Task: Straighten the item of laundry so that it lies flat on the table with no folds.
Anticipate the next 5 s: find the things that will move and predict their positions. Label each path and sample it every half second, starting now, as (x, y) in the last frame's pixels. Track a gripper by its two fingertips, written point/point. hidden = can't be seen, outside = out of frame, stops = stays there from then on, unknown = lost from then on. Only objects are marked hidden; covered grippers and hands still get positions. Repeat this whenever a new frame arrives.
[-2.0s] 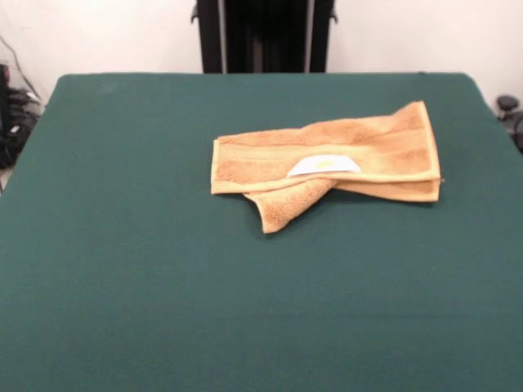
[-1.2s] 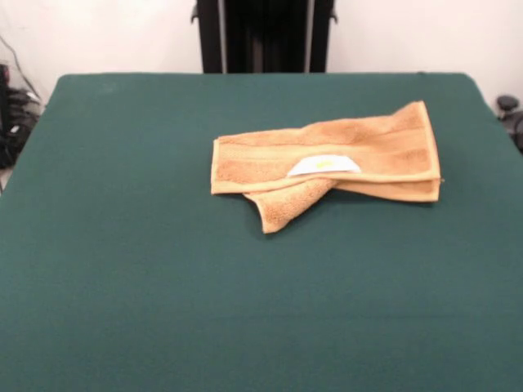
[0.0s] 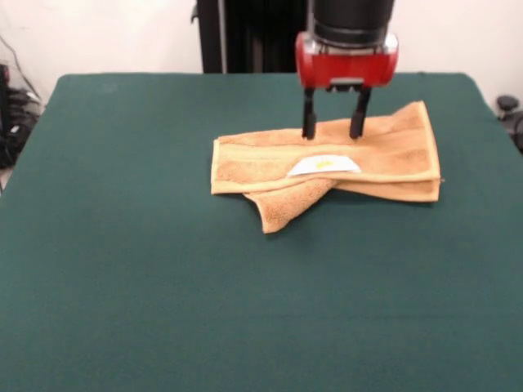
gripper: (350, 140)/(315, 140) (375, 167)/(341, 167) (441, 172)/(406, 173) (459, 173)/(423, 174) (426, 178)/(390, 177) (399, 186)/(364, 185) (399, 184)/(364, 183) (394, 181)/(360, 180) (388, 185)/(355, 187) (397, 189)/(367, 197) (417, 187)/(390, 200)

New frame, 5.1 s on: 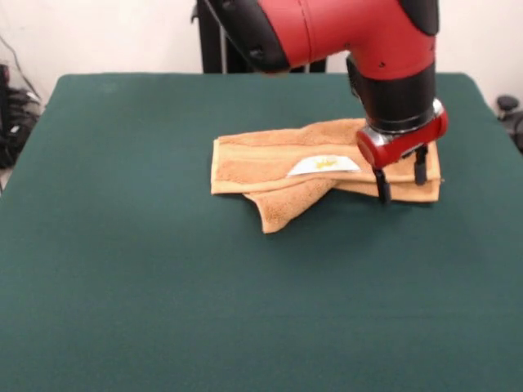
gripper: (419, 187)/(393, 200) (434, 185)/(412, 203) (444, 175)/(424, 195) (443, 173)/(424, 194) (424, 177)/(405, 198) (415, 174)/(395, 194) (407, 167)/(387, 187) (392, 169)/(372, 189) (384, 166)/(364, 185) (379, 164)/(359, 183) (377, 163)/(361, 181)

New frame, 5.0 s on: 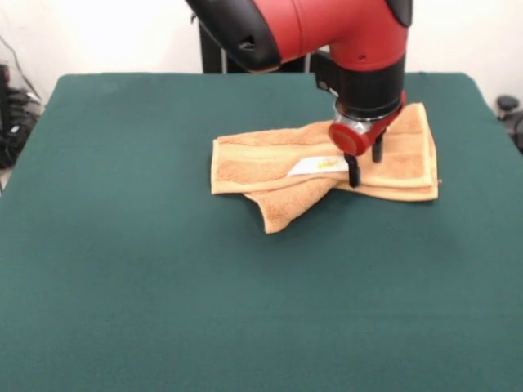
orange towel: (328, 162) (332, 159) (334, 156) (332, 154) (330, 149) (329, 142) (325, 138) stops
gripper: (378, 164)/(361, 182) (384, 164)/(368, 181) (386, 160)/(368, 178) (380, 155)/(362, 172) (377, 149)/(359, 165) (369, 133)/(350, 148) (360, 93)/(339, 104) (351, 47)/(326, 55) (342, 30)/(316, 35) (335, 34)/(309, 39) (345, 67)/(321, 72)

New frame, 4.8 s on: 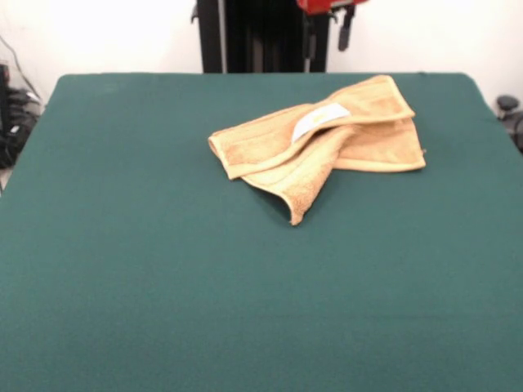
gripper: (341, 52)/(316, 57) (349, 89)/(325, 95) (352, 104)/(329, 110) (348, 101)/(325, 106) (348, 92)/(326, 97) (349, 81)/(326, 86) (350, 78)/(326, 83) (386, 80)/(361, 83) (413, 83)/(386, 83) (402, 108)/(373, 105) (391, 118)/(362, 114)

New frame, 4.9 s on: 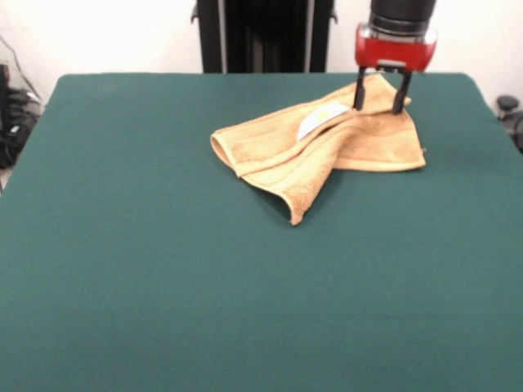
gripper: (392, 116)/(363, 112) (397, 120)/(368, 116) (406, 120)/(377, 117) (413, 123)/(384, 121) (401, 133)/(375, 131) (397, 133)/(372, 132) (387, 127)/(362, 126) (383, 126)/(358, 125) (380, 128)/(355, 128) (381, 122)/(356, 122) (383, 98)/(357, 99)

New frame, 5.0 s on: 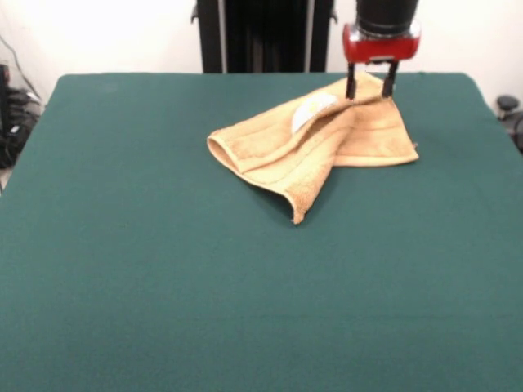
gripper: (383, 97)/(356, 99) (387, 80)/(360, 82) (386, 81)/(360, 83) (383, 82)/(358, 84) (384, 84)/(360, 87) (390, 87)/(366, 91) (392, 93)/(369, 98) (401, 90)/(379, 95) (405, 86)/(384, 91) stops

